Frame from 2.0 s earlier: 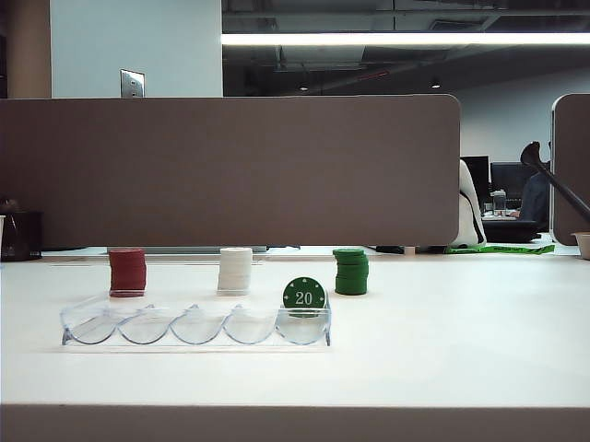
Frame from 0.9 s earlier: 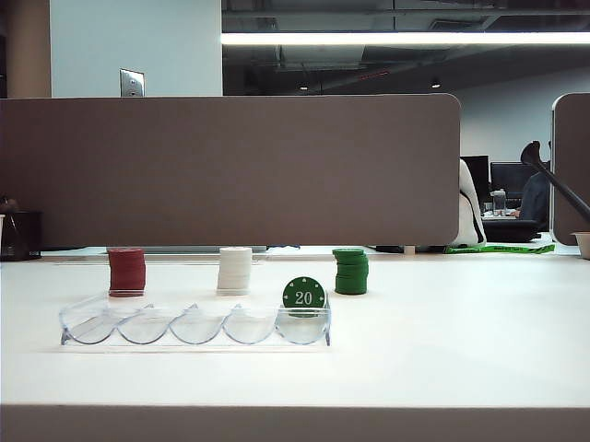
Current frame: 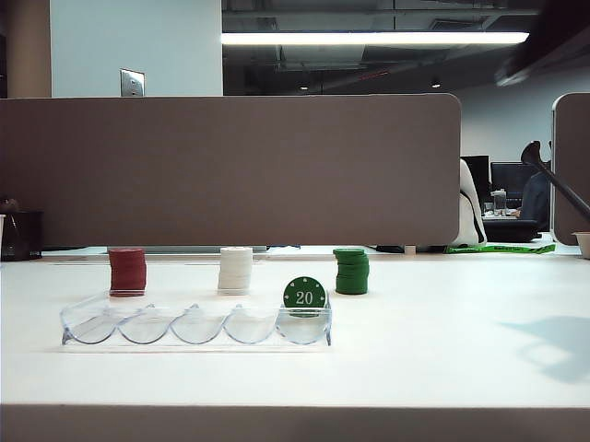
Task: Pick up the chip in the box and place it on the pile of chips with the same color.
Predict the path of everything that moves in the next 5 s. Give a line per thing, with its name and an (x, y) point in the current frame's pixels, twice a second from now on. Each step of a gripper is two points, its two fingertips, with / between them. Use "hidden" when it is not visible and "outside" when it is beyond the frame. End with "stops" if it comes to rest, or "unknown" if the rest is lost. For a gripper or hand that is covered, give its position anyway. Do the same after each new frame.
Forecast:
robot's left gripper: outside (4, 122)/(4, 122) (85, 106)/(85, 106) (86, 106)/(86, 106) (88, 101)/(88, 101) (90, 97)/(90, 97) (88, 100)/(88, 100) (88, 100)/(88, 100) (88, 100)/(88, 100) (89, 102)/(89, 102) (90, 105)/(90, 105)
robot's right gripper: (504, 76)/(505, 77) (402, 124)/(403, 124) (412, 142)/(413, 142) (405, 128)/(406, 128) (349, 146)/(350, 146) (327, 205)/(334, 207) (323, 235)/(331, 236) (315, 249)/(323, 249) (310, 258)/(318, 258) (307, 268)/(315, 267) (300, 258)/(308, 258)

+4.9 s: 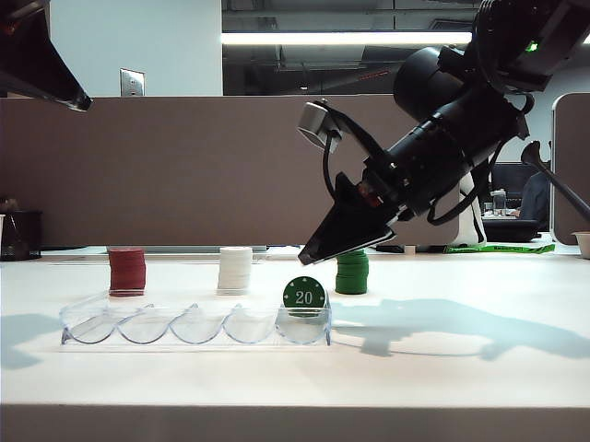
robot's right gripper: (300, 258)/(308, 258) (300, 259)/(307, 259) (290, 269)/(297, 269) (286, 260)/(293, 259) (288, 264)/(295, 264) (289, 264)/(294, 264) (290, 264)/(292, 264) (291, 264)/(291, 264) (288, 262)/(293, 262) (283, 253)/(291, 252) (283, 275)/(291, 274)

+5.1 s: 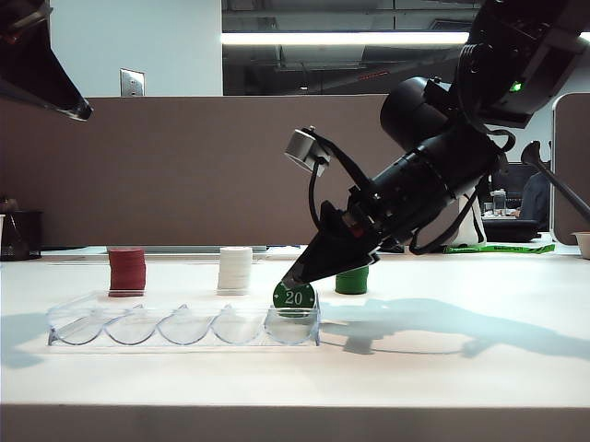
green poker chip: (294, 297) (294, 296) (290, 252) (321, 137) (342, 206) (346, 222) (347, 227) (348, 233) (348, 237) (348, 242) (348, 241)
robot's right gripper: (284, 282)/(292, 280) (287, 280)/(289, 280) (284, 241)/(285, 241) (326, 124)/(327, 126) (347, 201)/(348, 202) (352, 217)/(353, 218) (354, 221)/(355, 223) (354, 226)/(355, 227) (354, 230)/(355, 231) (355, 236)/(355, 237) (355, 235)/(356, 236)

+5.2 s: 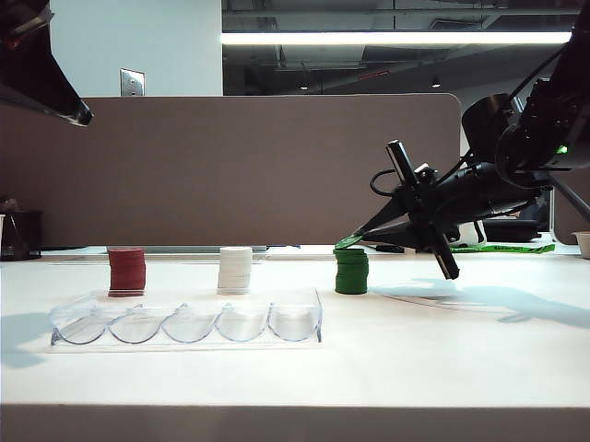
robot's left gripper: (91, 120)/(91, 120) (90, 122)/(90, 122) (84, 124)/(84, 124) (57, 85)/(57, 85) (19, 12)/(19, 12) outside outside outside outside outside outside
robot's right gripper: (355, 234)/(356, 237) (365, 234)/(366, 237) (420, 167)/(421, 168) (502, 104)/(502, 105) outside outside outside outside outside outside outside

